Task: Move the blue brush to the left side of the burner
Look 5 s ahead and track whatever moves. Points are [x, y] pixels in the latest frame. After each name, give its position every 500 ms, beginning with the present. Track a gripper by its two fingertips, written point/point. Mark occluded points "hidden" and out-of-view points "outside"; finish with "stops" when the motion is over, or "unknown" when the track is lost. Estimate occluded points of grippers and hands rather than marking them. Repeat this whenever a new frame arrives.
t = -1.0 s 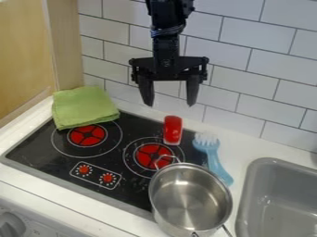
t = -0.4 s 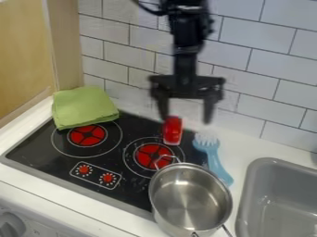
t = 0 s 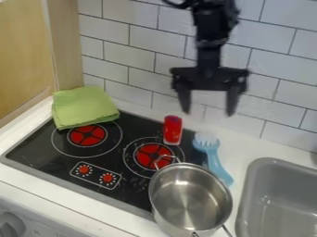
blue brush with white bristles: [212, 157] [212, 157] [214, 157] [219, 156] [221, 152] [222, 148] [222, 138] [202, 117] [130, 102] [88, 112] [67, 130]
black robot gripper: [187, 113]/[230, 116] [191, 128]/[233, 131] [193, 141]/[235, 145] [194, 152]/[235, 157] [205, 157]/[231, 161] [211, 157]/[230, 161] [212, 150]/[232, 152] [190, 130]/[210, 131] [120, 117]/[140, 116] [79, 127]/[100, 125] [59, 145]/[80, 141]

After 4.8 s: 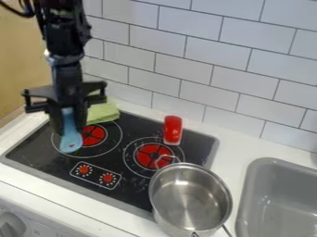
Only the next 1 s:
blue brush with white bristles: [68, 120] [66, 142] [63, 150]
black robot gripper: [60, 136]/[81, 132] [56, 155]/[79, 151] [48, 160]/[80, 154]

